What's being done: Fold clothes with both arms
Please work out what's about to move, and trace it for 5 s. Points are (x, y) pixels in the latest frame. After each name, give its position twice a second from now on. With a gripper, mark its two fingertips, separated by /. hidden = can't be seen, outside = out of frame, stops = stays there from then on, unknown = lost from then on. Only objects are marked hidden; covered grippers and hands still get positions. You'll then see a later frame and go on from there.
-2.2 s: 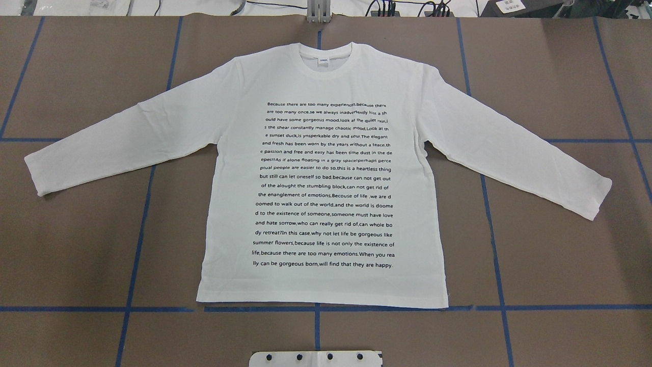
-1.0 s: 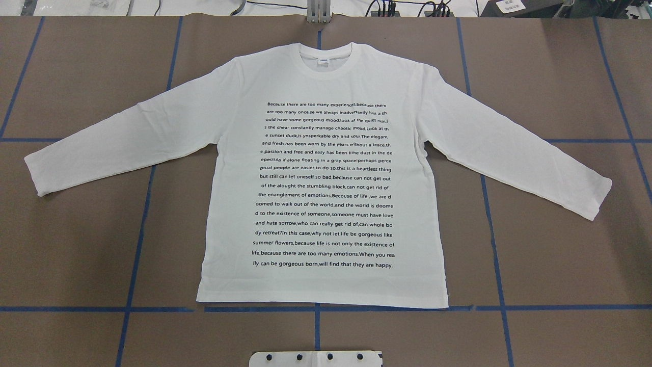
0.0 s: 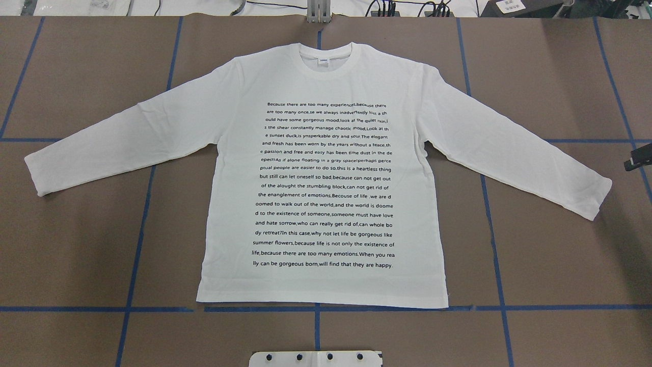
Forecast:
white long-sleeved printed shirt: (322, 172) (322, 172) (322, 172) (322, 172) (322, 172) (323, 172) (322, 172) (317, 171) (308, 171) (302, 172) (300, 174)
robot's right gripper: (628, 167)/outside (602, 178)/(634, 176) (591, 188)/(621, 184) (593, 190)/(617, 188) (595, 190)/(610, 188) (604, 187)/(604, 187) (596, 167)/(597, 167) (546, 119)/(547, 119) (461, 58)/(462, 58) (350, 35)/(351, 35) (284, 60)/(285, 60)

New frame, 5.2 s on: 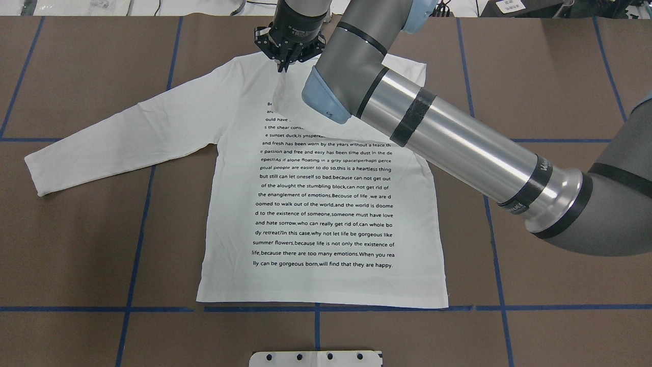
robot's left gripper: outside outside outside outside outside outside/(31, 136) (16, 161)/(52, 156) (10, 167)/(45, 165) (13, 167)/(45, 165) stops
robot's right gripper: (282, 74)/(282, 74) (276, 91)/(277, 91) (239, 82)/(247, 82) (213, 72)/(252, 74) (258, 59)/(300, 64) (384, 64)/(428, 64) (493, 69)/(537, 63) (517, 77)/(561, 71) stops

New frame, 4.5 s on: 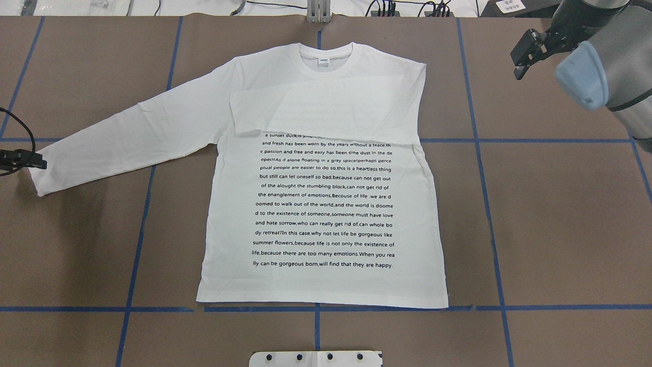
robot's left gripper: (14, 167)/(46, 166) (17, 168)/(47, 167) (22, 168)/(46, 168) (34, 168)/(38, 168) (26, 168)/(44, 167) (13, 168)/(48, 167) (18, 172)/(53, 171) (20, 173)/(53, 172) (35, 171)/(51, 171) (49, 165)/(50, 165) (72, 150)/(72, 150)
robot's right gripper: (518, 77)/(562, 71) (519, 77)/(563, 71) (519, 77)/(562, 71) (523, 79)/(567, 73) (524, 79)/(568, 73) (525, 80)/(569, 74) (525, 80)/(569, 74) (526, 79)/(570, 73) (528, 79)/(572, 73) (529, 79)/(574, 74) (543, 92)/(588, 87)

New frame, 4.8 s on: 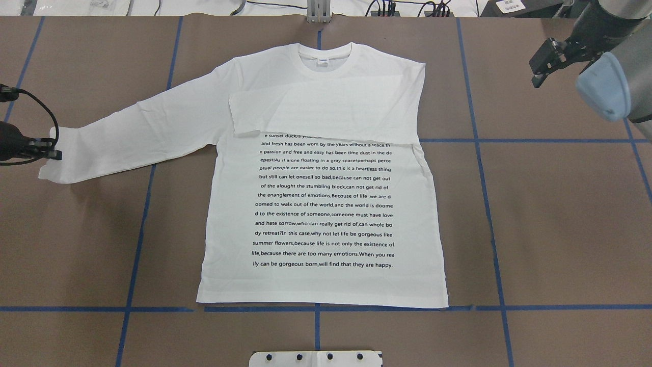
white long-sleeved printed shirt: (298, 174) (304, 174) (312, 176) (320, 178) (323, 181) stops
robot's left gripper: (59, 157)/(60, 157) (119, 136)/(119, 135) (209, 113)/(210, 112) (294, 80)/(295, 79) (333, 78)/(334, 77) (367, 100)/(368, 100) (373, 109)/(373, 108) (387, 136)/(388, 136) (394, 154)/(395, 154) (394, 165)/(406, 161) (377, 163)/(413, 152)
robot's right gripper: (535, 85)/(580, 79) (561, 110)/(606, 105) (587, 139)/(633, 135) (598, 148)/(643, 144) (601, 146)/(646, 142) (603, 145)/(648, 141) (603, 145)/(648, 142) (603, 146)/(647, 142) (602, 146)/(647, 143) (598, 146)/(642, 143) (590, 144)/(632, 141)

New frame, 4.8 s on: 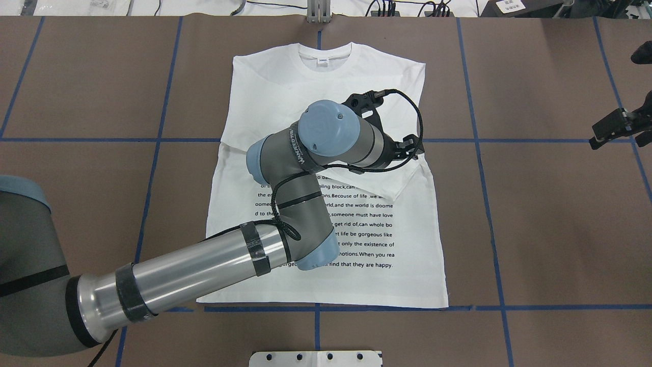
robot's left gripper: (384, 166)/(413, 156) (354, 162)/(390, 151) (280, 170)/(317, 167) (218, 179)/(258, 180) (205, 181)/(246, 183) (204, 180)/(245, 182) (204, 179)/(245, 182) (204, 179)/(245, 181) (203, 179)/(244, 181) (198, 182)/(238, 184) (167, 226)/(208, 224)
robot's right gripper: (593, 145)/(636, 143) (564, 145)/(606, 144) (505, 180)/(547, 184) (449, 243)/(492, 247) (425, 281)/(465, 283) (422, 291)/(461, 292) (423, 296)/(458, 297) (430, 298)/(449, 299) (437, 298)/(440, 298) (435, 297)/(436, 297) (430, 295)/(431, 295)

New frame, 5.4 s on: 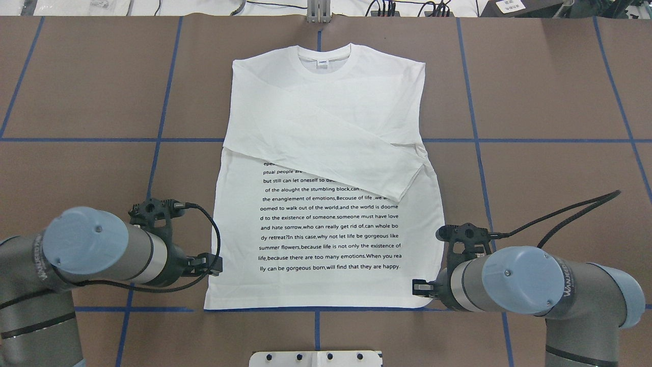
white long-sleeved printed shirt: (328, 183) (328, 183) (328, 183) (328, 183) (328, 183) (328, 183) (327, 183) (326, 184) (325, 187) (324, 194) (326, 211)
robot's left gripper: (175, 274)/(216, 269) (190, 303)/(230, 298) (190, 302)/(230, 297) (189, 300)/(229, 296) (191, 300)/(227, 296) (196, 299)/(223, 296) (203, 299)/(221, 297) (215, 298)/(216, 297) (220, 297)/(221, 297) (212, 299)/(214, 299) (204, 348)/(206, 348)
robot's right gripper: (428, 292)/(430, 292) (426, 290)/(428, 290) (424, 289)/(425, 289) (424, 288)/(425, 289) (424, 287)/(426, 287) (425, 286)/(426, 286) (425, 285)/(426, 286) (425, 284)/(427, 284) (425, 280)/(426, 280) (432, 291)/(434, 292) (462, 330)/(463, 330)

